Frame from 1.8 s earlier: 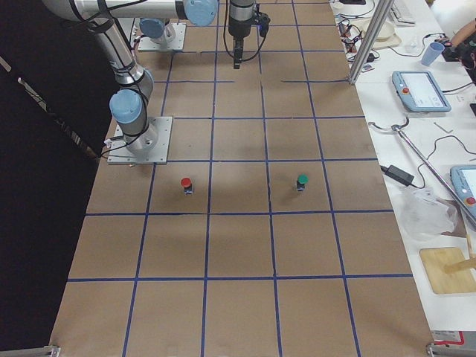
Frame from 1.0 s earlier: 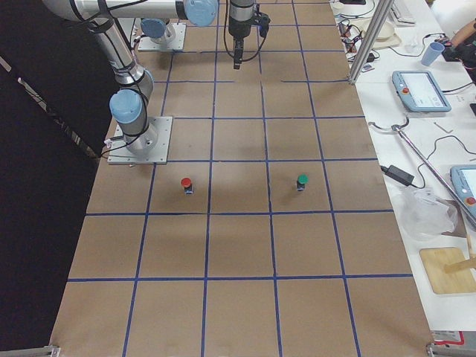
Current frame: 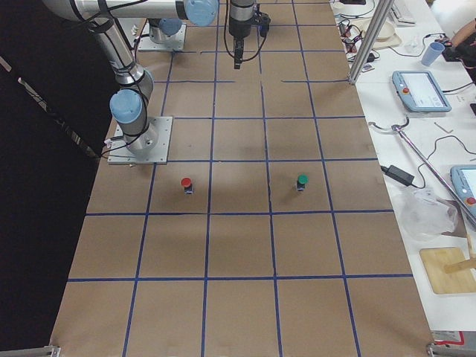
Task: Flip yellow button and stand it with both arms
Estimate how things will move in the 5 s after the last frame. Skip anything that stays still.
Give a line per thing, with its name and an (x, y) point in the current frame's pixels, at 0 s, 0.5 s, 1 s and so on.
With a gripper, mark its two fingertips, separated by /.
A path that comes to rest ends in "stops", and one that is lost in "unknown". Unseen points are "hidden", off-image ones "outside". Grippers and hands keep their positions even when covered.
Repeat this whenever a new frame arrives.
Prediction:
robot's left gripper: outside outside/(237, 4) (236, 2)/(238, 9) (237, 4)/(240, 11) (237, 6)/(240, 12) (239, 7)/(240, 10) outside/(251, 2) outside outside outside outside
robot's right gripper: (237, 53)/(237, 69) (237, 53)/(237, 69) (237, 53)/(237, 69) (238, 53)/(238, 69) (239, 54)/(238, 69) (239, 54)/(238, 70) (239, 55)/(238, 70) (241, 44)/(229, 59) (255, 28)/(234, 36) (270, 13)/(247, 15) (277, 0)/outside

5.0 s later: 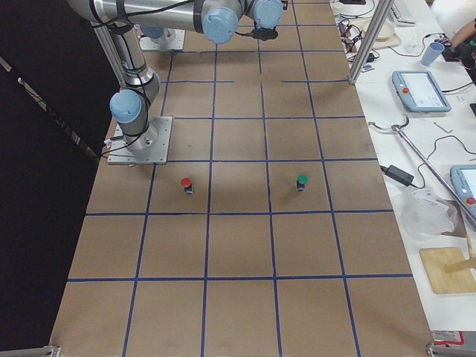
robot's right gripper: (277, 2)/(253, 0) outside outside outside outside outside outside outside outside outside outside

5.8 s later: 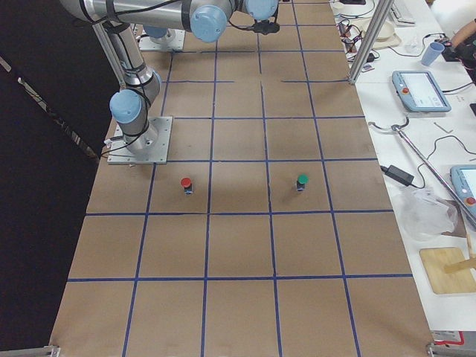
yellow push button: hidden hidden (259, 88) (257, 119) (252, 146) (249, 163) (248, 173) (246, 177) stops
robot's right gripper: outside (270, 43)/(261, 48) (260, 80)/(255, 88) (255, 110)/(256, 118) (249, 146)/(254, 153) (247, 164)/(255, 169) (245, 172)/(254, 176) (241, 176)/(249, 180) (239, 176)/(247, 180) (238, 176)/(248, 181) (234, 169)/(254, 180)

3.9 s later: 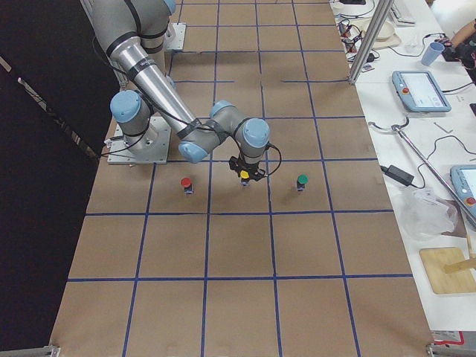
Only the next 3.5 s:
robot's right gripper: (240, 176)/(248, 180) (239, 177)/(247, 181) (235, 173)/(253, 182) (234, 150)/(251, 165) (241, 111)/(251, 127) (242, 70)/(246, 86) (238, 54)/(237, 69) (239, 49)/(237, 64)

